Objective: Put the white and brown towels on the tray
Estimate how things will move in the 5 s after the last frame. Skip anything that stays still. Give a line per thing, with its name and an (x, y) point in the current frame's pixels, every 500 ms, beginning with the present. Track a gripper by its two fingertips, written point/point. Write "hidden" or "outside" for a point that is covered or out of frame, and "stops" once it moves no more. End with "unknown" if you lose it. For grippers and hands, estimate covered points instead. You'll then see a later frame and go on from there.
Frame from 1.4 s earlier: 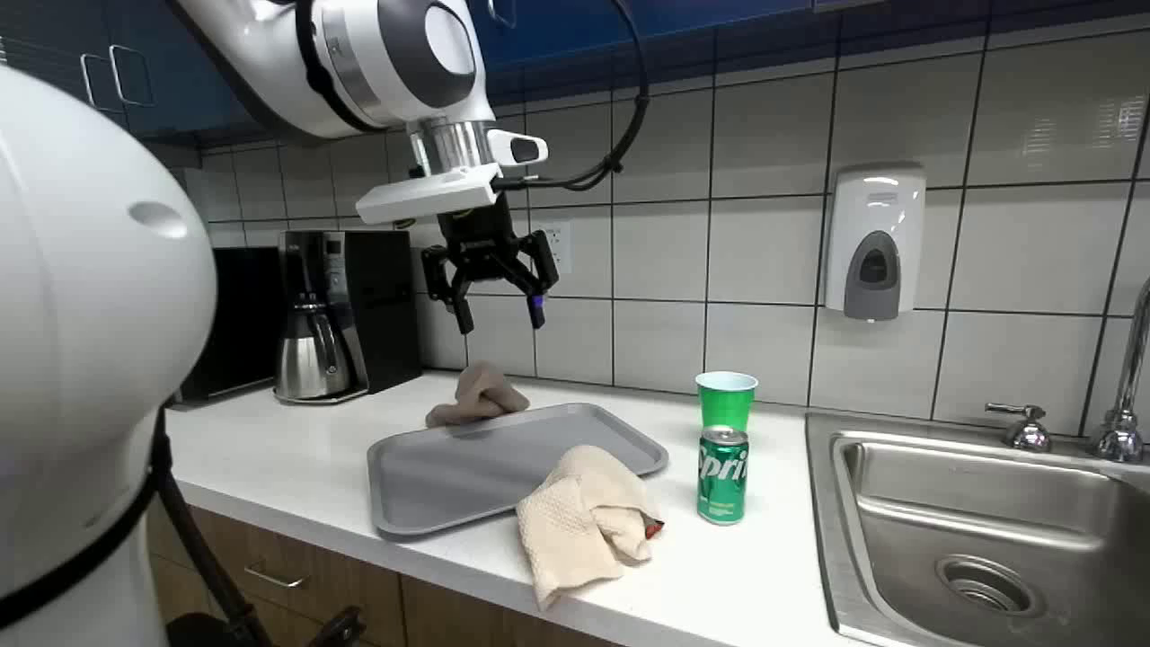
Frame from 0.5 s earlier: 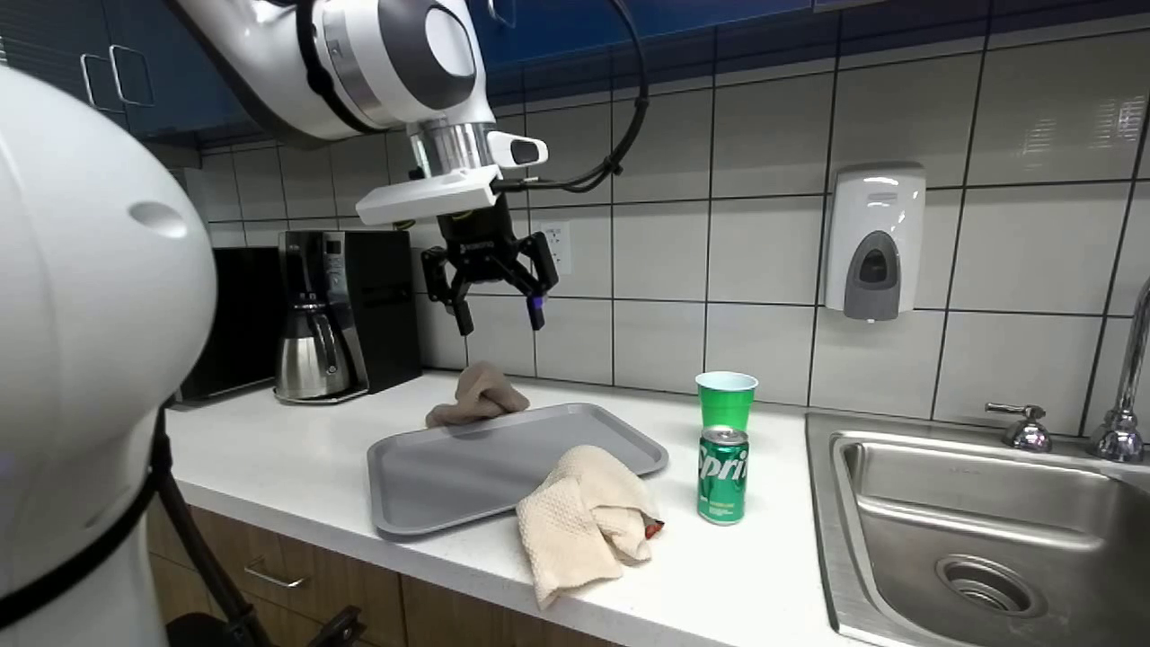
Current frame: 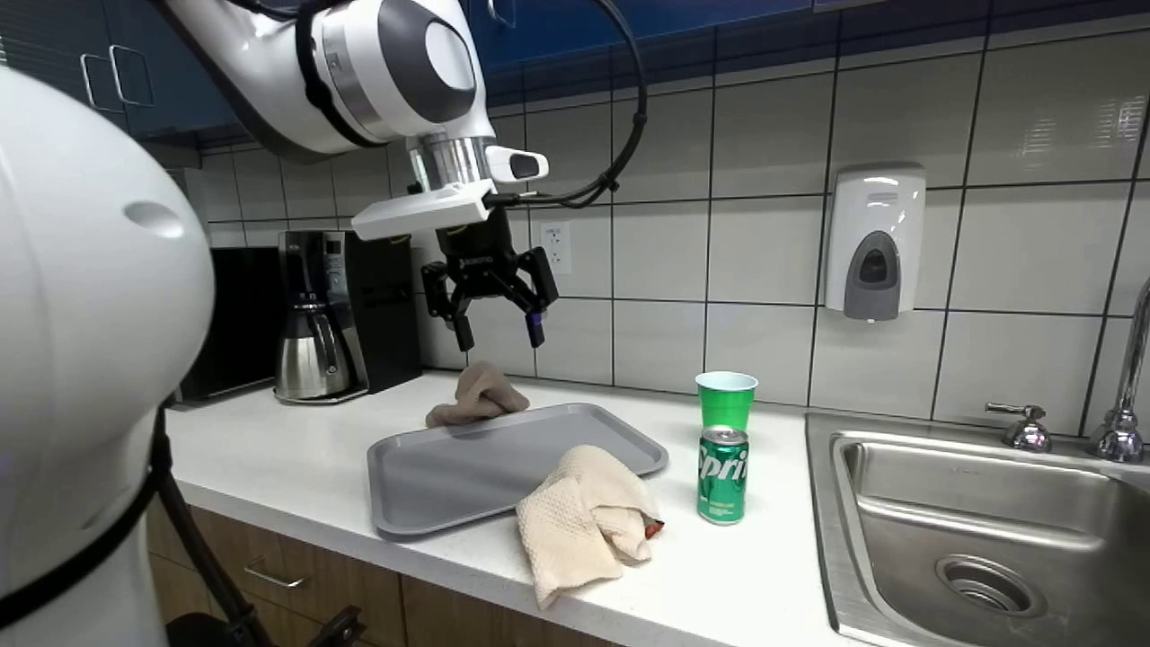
gripper: (538, 344)/(471, 349) (556, 366)/(489, 374) (592, 402)/(526, 406) (626, 442)/(559, 445) (632, 459)/(568, 457) (601, 464)/(541, 458) (615, 469)/(552, 466) (623, 487)/(558, 486) (624, 496)/(560, 496) (606, 509)/(572, 508) (599, 499)/(592, 499)

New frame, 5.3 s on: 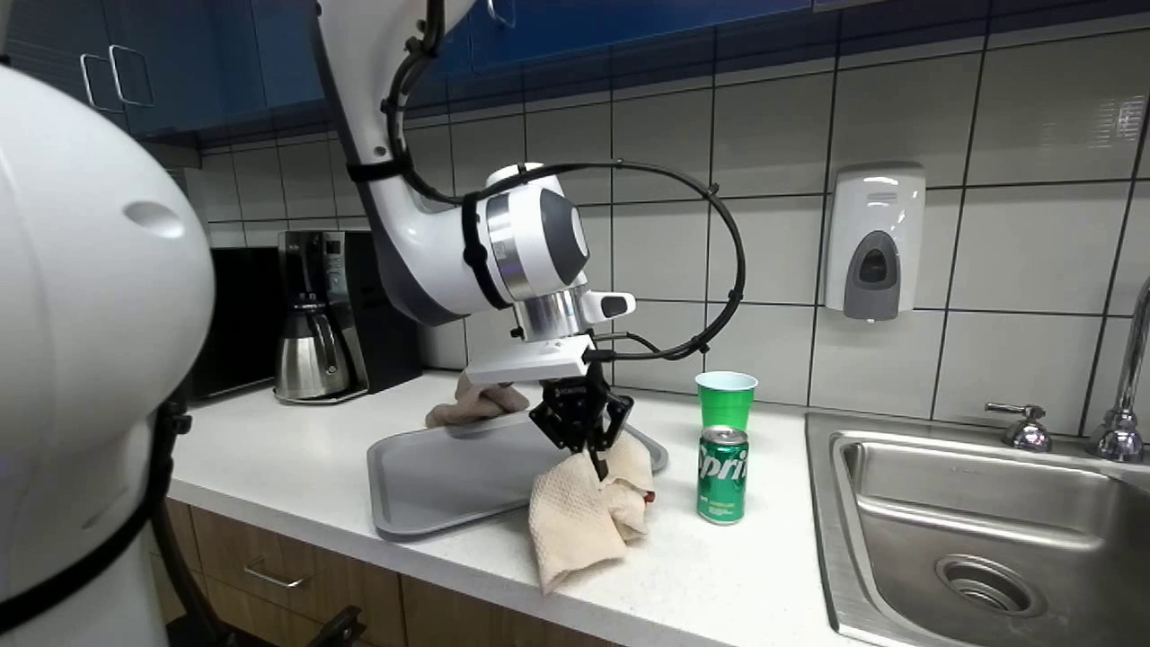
cream white towel: (588, 503) (576, 465) (564, 427) (568, 409) (583, 404) (592, 409) (598, 419) (593, 432) (589, 439) (584, 435) (580, 434)
gripper: (600, 477)/(593, 477) (580, 428)/(572, 428) (568, 371)/(561, 372) (571, 340)/(564, 341) (587, 347)/(580, 348) (598, 359)/(592, 360) (604, 378)/(598, 378) (584, 406)/(578, 406) (584, 422)/(567, 423) (575, 387)/(529, 391) (556, 345)/(503, 354)

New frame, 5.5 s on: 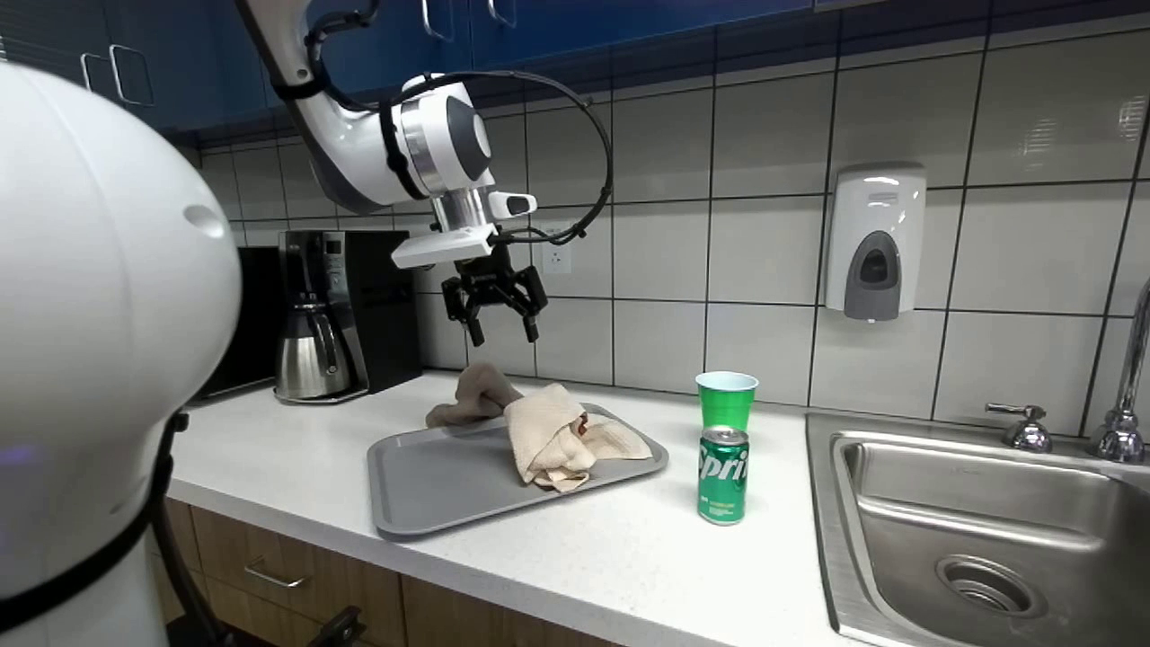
gripper: (533, 339)/(482, 345) (530, 339)/(478, 344) (530, 339)/(478, 344) (530, 339)/(478, 345) (531, 340)/(480, 345) (533, 349)/(484, 354) (514, 354)/(467, 359) (511, 375)/(466, 380) (515, 398)/(471, 402) (515, 405)/(479, 409) (501, 409)/(491, 410)

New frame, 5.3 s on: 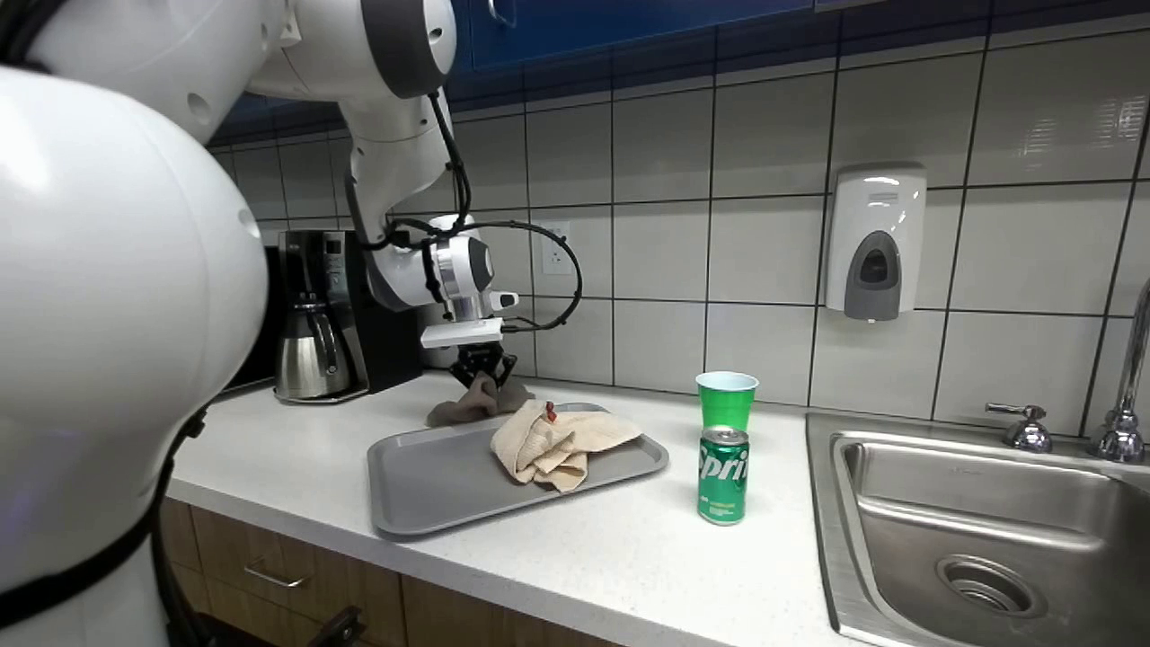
brown towel: (480, 401) (469, 387) (470, 375) (462, 369) (458, 381) (454, 404) (453, 430) (458, 453) (455, 455) (438, 470) (437, 471)
gripper: (494, 405)/(491, 406) (488, 375)/(485, 375) (486, 354)/(482, 354) (479, 350)/(475, 351) (474, 357)/(471, 358) (475, 381)/(471, 382) (474, 410)/(470, 411) (472, 455)/(461, 456) (488, 440)/(445, 447) (514, 366)/(461, 378) (537, 341)/(483, 355)

